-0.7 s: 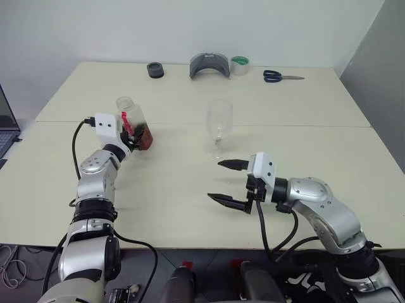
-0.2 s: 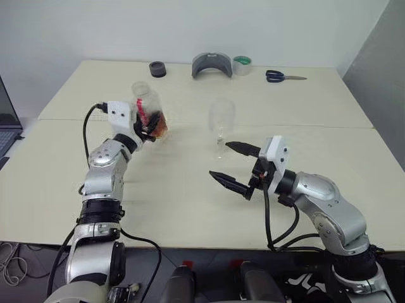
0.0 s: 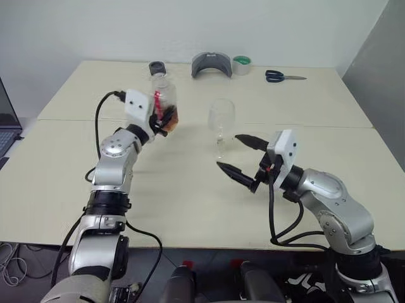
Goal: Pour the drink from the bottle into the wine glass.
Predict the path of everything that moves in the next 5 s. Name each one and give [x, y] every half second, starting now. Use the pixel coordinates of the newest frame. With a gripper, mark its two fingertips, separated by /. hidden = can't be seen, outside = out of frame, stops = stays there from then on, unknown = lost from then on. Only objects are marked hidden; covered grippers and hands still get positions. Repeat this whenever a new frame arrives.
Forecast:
clear plastic bottle with red label: [164, 104] [182, 94] [192, 88] [194, 84] [195, 79] [196, 74] [194, 75] [193, 74] [191, 73] [191, 70] [191, 69]
left gripper: [152, 102]/[175, 105] [171, 86]/[190, 100] [189, 77]/[196, 98] [196, 72]/[194, 96] [197, 67]/[194, 91] [198, 62]/[193, 87] [197, 63]/[192, 88] [195, 63]/[190, 87] [194, 61]/[188, 86] [194, 58]/[187, 83] [194, 56]/[187, 81]
right gripper: [216, 162]/[235, 136] [226, 146]/[247, 123] [230, 137]/[253, 117] [232, 135]/[254, 115] [231, 137]/[252, 116] [228, 140]/[249, 120] [228, 143]/[247, 123] [228, 146]/[247, 126] stops

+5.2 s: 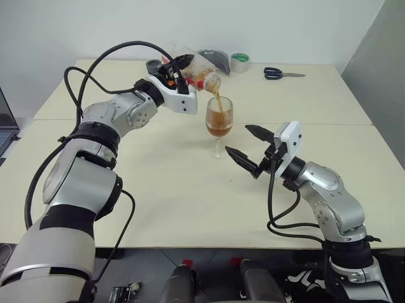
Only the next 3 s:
clear plastic bottle with red label: [191, 69] [192, 66] [188, 69] [185, 73] [144, 108] [139, 125] [137, 125]
left gripper: [194, 56]/[187, 80] [195, 52]/[189, 77] [184, 58]/[191, 78] [173, 65]/[192, 78] [129, 108]/[153, 109] [123, 124]/[148, 125] [118, 133]/[154, 135]
right gripper: [225, 146]/[245, 126] [223, 147]/[243, 126] [223, 148]/[242, 126] [222, 149]/[242, 125] [204, 175]/[218, 146] [206, 160]/[222, 135] [207, 166]/[222, 140]

